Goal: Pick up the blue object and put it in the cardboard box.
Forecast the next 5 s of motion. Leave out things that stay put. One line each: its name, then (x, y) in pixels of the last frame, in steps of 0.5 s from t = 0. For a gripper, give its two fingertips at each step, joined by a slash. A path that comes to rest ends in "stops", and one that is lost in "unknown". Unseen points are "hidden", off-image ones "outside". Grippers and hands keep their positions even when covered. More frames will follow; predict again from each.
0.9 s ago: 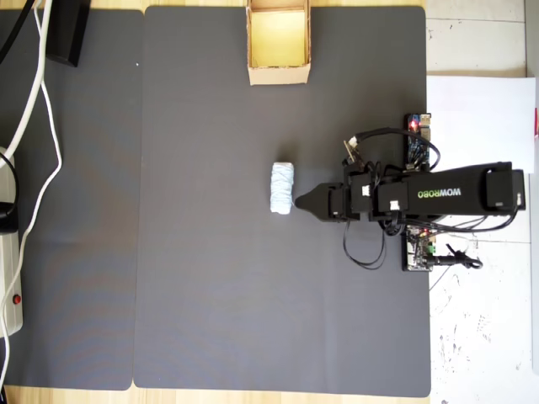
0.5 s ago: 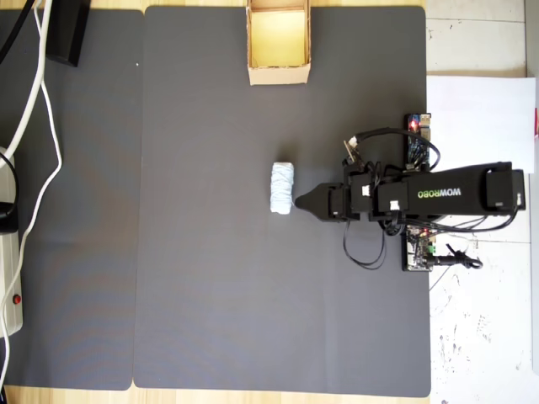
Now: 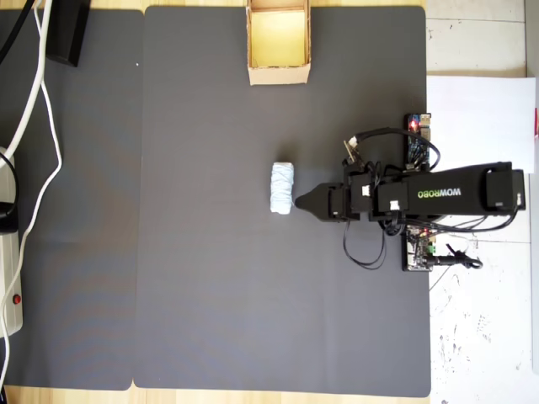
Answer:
light blue spool of string: (282, 188) (282, 188) (282, 188) (282, 188) (282, 188) (282, 188) (282, 188) (279, 188) (280, 185) (282, 174) (288, 142)
black robot gripper: (296, 202)/(299, 202) (296, 202)/(299, 202) (296, 202)/(299, 202) (296, 201)/(299, 201) (289, 188)/(296, 189) (282, 183)/(306, 187) (276, 190)/(309, 191) (263, 191)/(293, 191) (268, 189)/(287, 188) (273, 178)/(289, 181) (277, 145)/(291, 151)

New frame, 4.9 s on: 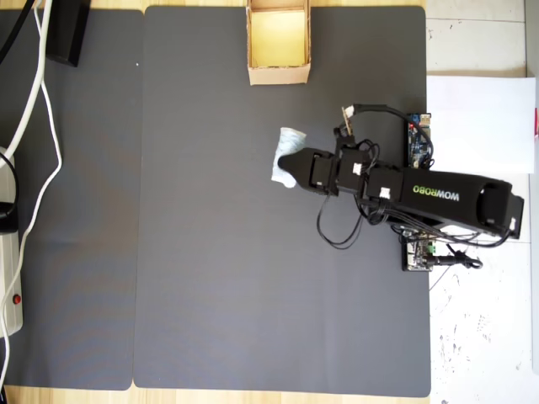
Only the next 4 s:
light blue spool of string: (288, 157) (285, 78) (287, 28) (278, 19) (270, 13) stops
black robot gripper: (278, 162)/(292, 167) (275, 76)/(287, 90) (276, 22)/(287, 41) (270, 37)/(279, 62) (260, 94)/(271, 118) (273, 150)/(281, 162) (289, 196)/(294, 198) (294, 205)/(298, 205) (295, 205)/(299, 205)

